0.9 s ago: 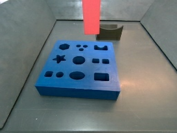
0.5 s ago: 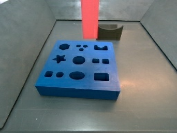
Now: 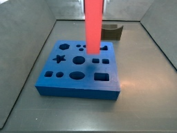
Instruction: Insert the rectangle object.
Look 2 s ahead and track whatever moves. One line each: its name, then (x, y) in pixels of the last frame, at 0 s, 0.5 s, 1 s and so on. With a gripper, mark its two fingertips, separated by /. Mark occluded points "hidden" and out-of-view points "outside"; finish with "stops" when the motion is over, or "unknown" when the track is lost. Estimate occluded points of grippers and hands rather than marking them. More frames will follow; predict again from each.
red rectangular block: (93, 24) (101, 39) (103, 49) (106, 59) (108, 67)
robot gripper: (84, 13)/(104, 14) (91, 31)/(113, 32) (94, 42)/(115, 44) (97, 54)/(118, 55) (99, 64)/(119, 65)

